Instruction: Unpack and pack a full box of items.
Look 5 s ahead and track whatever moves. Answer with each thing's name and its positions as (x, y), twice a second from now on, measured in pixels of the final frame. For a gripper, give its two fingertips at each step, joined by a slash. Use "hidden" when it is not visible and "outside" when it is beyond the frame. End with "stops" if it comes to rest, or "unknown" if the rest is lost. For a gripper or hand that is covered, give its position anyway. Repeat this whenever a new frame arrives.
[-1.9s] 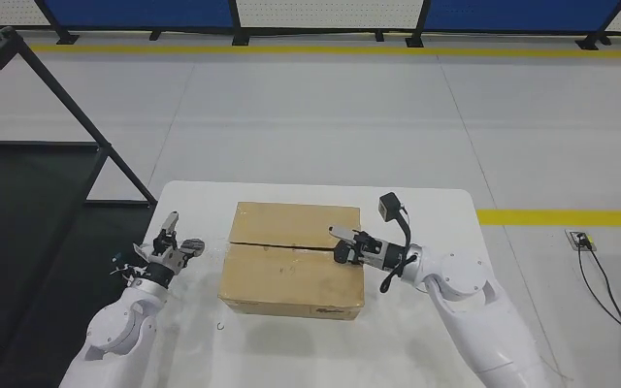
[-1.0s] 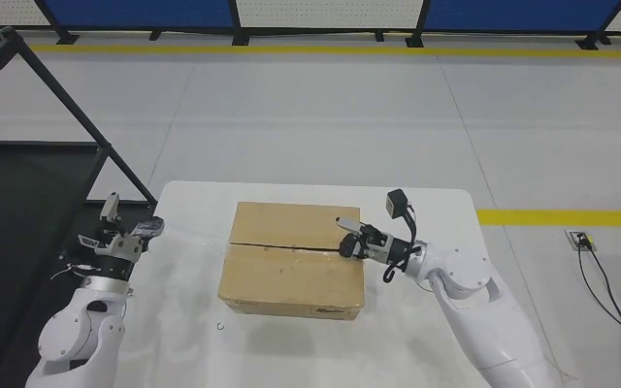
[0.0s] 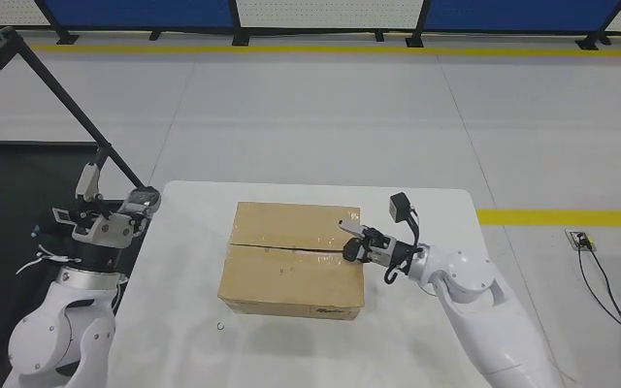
robot's left gripper: (153, 191)/(85, 165) (184, 185)/(128, 153) (227, 188)/(189, 157) (259, 196)/(241, 166) (276, 195)/(267, 165) (298, 195)/(300, 165) (309, 194)/(316, 164) (315, 193)/(328, 163) (333, 196)/(355, 170) (342, 197)/(368, 171) (345, 196)/(373, 170)
robot's right gripper: (341, 220)/(347, 248) (350, 223)/(354, 251) (349, 224)/(354, 253) (351, 224)/(354, 253) (358, 220)/(360, 250) (367, 219)/(366, 249) (380, 220)/(375, 250) (391, 221)/(382, 252) (407, 229)/(394, 258) (414, 234)/(399, 263) (415, 234)/(400, 263)

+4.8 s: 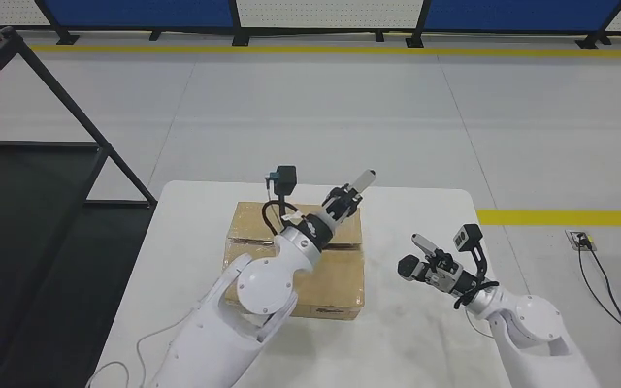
robot's left gripper: (344, 197)/(373, 171) (346, 190)/(371, 164) (175, 169)/(128, 144) (121, 232)/(86, 208) (139, 248)/(112, 223) (145, 250)/(116, 226) (161, 256)/(139, 231) stops
robot's right gripper: (416, 234)/(400, 263) (413, 233)/(399, 262) (412, 229)/(398, 253) (377, 251)/(372, 257) (362, 252)/(359, 251) (354, 250)/(363, 238) (343, 275)/(391, 233) (350, 259)/(404, 218) (355, 257)/(406, 217) (354, 254)/(386, 211) (350, 254)/(370, 212)

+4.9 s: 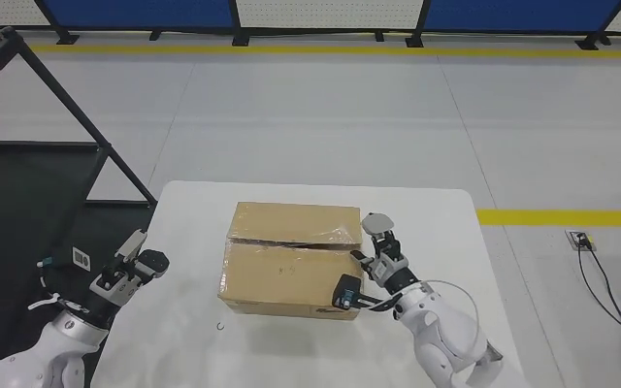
robot's left gripper: (161, 256)/(139, 231) (161, 256)/(139, 231) (161, 256)/(139, 231) (161, 256)/(139, 231) (161, 256)/(139, 231) (161, 256)/(139, 231) (161, 256)/(139, 231) (162, 257)/(140, 232) (163, 254)/(136, 231) (179, 246)/(153, 228) (193, 253)/(173, 234)
robot's right gripper: (352, 254)/(372, 212) (345, 250)/(367, 210) (345, 243)/(371, 205) (343, 240)/(368, 204) (343, 240)/(364, 206) (343, 228)/(355, 210) (341, 222)/(341, 221) (334, 228)/(334, 228) (347, 238)/(348, 238) (354, 243)/(354, 242) (361, 241)/(361, 241)

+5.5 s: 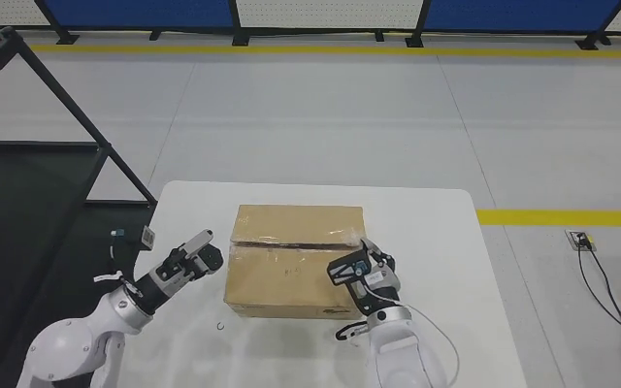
clear packing tape strip: (299, 243) (300, 244) (301, 245) (302, 246) (303, 246) (304, 247) (306, 247) (308, 247) stops
robot's left gripper: (217, 252)/(207, 232) (217, 248)/(204, 226) (233, 239)/(226, 210) (249, 235)/(247, 205) (253, 239)/(252, 207) stops
robot's right gripper: (362, 238)/(362, 238) (363, 239)/(363, 238) (360, 242)/(360, 242) (361, 244)/(361, 244) (363, 244)/(364, 244) (361, 245)/(365, 244) (360, 246)/(375, 242) (358, 245)/(382, 238) (364, 241)/(385, 237) (368, 240)/(390, 237) (379, 237)/(380, 237)

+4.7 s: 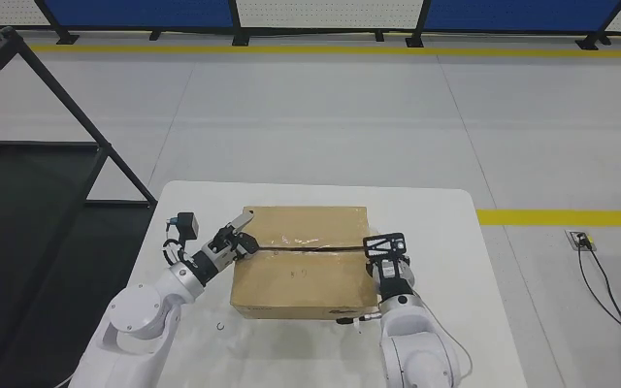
clear packing tape strip: (311, 245) (311, 245) (311, 246) (309, 247) (305, 249) (299, 254) (294, 258) (306, 249) (310, 249) stops
robot's right gripper: (377, 238)/(381, 238) (379, 238)/(380, 238) (378, 244)/(379, 244) (361, 259)/(361, 259) (357, 262)/(358, 262) (339, 291)/(340, 291) (341, 284)/(341, 284) (361, 260)/(361, 260) (372, 255)/(372, 255) (374, 256)/(375, 256) (379, 241)/(379, 241)

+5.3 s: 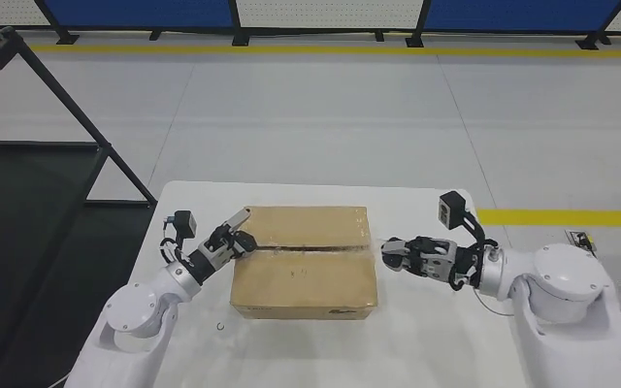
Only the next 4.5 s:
brown cardboard box: (304, 263) (310, 267) (316, 270) (322, 275) (329, 281) stops
clear packing tape strip: (313, 247) (308, 259) (302, 270) (297, 282) (291, 295) (292, 289) (300, 274) (327, 247) (347, 243) (391, 249)
robot's left gripper: (250, 239)/(246, 209) (225, 234)/(209, 205) (234, 252)/(224, 222) (246, 255)/(237, 225) (248, 256)/(239, 227) (232, 248)/(215, 222) (236, 252)/(219, 232) (248, 257)/(234, 241) (254, 255)/(243, 239) (259, 254)/(250, 237)
robot's right gripper: (380, 246)/(380, 246) (366, 263)/(366, 264) (346, 280)/(347, 280) (324, 299)/(324, 299) (302, 316)/(302, 316) (296, 299)/(296, 299) (314, 265)/(314, 265) (355, 248)/(355, 248) (374, 248)/(374, 249) (403, 247)/(403, 248)

